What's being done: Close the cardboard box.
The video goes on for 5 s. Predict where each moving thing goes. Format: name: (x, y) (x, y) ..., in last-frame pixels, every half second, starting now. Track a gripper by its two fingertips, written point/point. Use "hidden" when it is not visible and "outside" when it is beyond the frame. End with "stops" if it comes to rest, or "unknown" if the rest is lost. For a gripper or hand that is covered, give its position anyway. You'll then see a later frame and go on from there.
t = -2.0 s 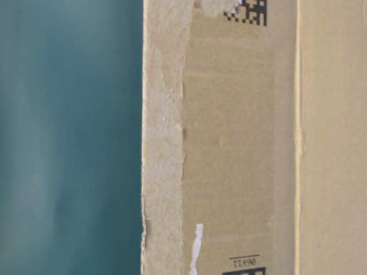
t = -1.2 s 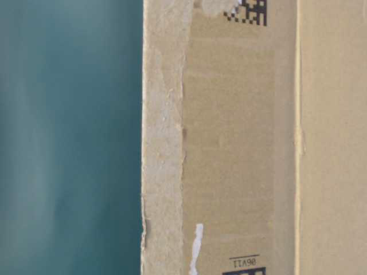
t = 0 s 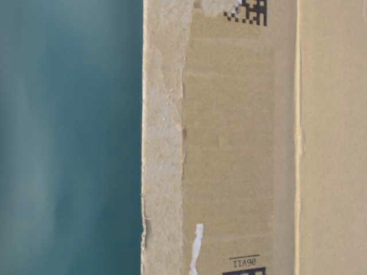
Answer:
left gripper: outside outside outside outside (214, 134)/(214, 134) (221, 123)/(221, 123) (228, 113)/(228, 113) (233, 107)/(233, 107) (234, 108)/(233, 107) stops
right gripper: outside (204, 52)/(201, 54) (220, 82)/(217, 84) (232, 89)/(229, 91) (223, 86)/(220, 89) (199, 80)/(195, 83) (175, 74)/(170, 77) (170, 58)/(165, 60) (186, 33)/(182, 35) (184, 25)/(180, 27) (197, 28)/(192, 30)

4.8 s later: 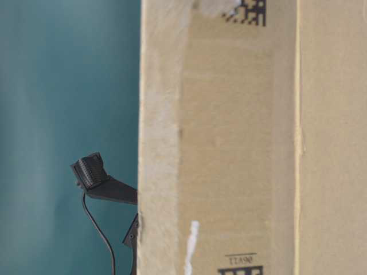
cardboard box: (253, 137) (276, 139) (283, 140) (276, 141) (274, 141) (274, 141) (275, 141) (273, 141) (267, 141) (277, 141) (289, 140)
left gripper: (236, 110)/(233, 108) (236, 110)/(233, 108) (236, 110)/(233, 108) (214, 112)/(210, 110) (132, 136)/(128, 133) (170, 140)/(167, 138) (195, 145)/(193, 142) (186, 144)/(184, 141) (166, 134)/(164, 132) (196, 148)/(193, 146) (227, 163)/(224, 161)
right gripper: (181, 24)/(176, 26) (225, 34)/(218, 36) (259, 44)/(253, 46) (264, 50)/(258, 51) (264, 50)/(258, 52) (264, 50)/(258, 53) (264, 50)/(258, 53) (264, 50)/(258, 53) (263, 50)/(258, 53) (263, 51)/(257, 53) (262, 53)/(256, 55)

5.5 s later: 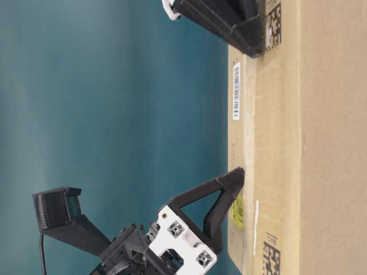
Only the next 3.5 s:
left gripper: (244, 170)/(241, 168) (246, 171)/(242, 168) (246, 173)/(242, 169) (237, 191)/(231, 187) (233, 228)/(227, 223) (244, 258)/(237, 254) (247, 258)/(240, 254) (248, 252)/(241, 249)
right gripper: (259, 56)/(253, 58) (254, 58)/(249, 60) (252, 59)/(246, 61) stops

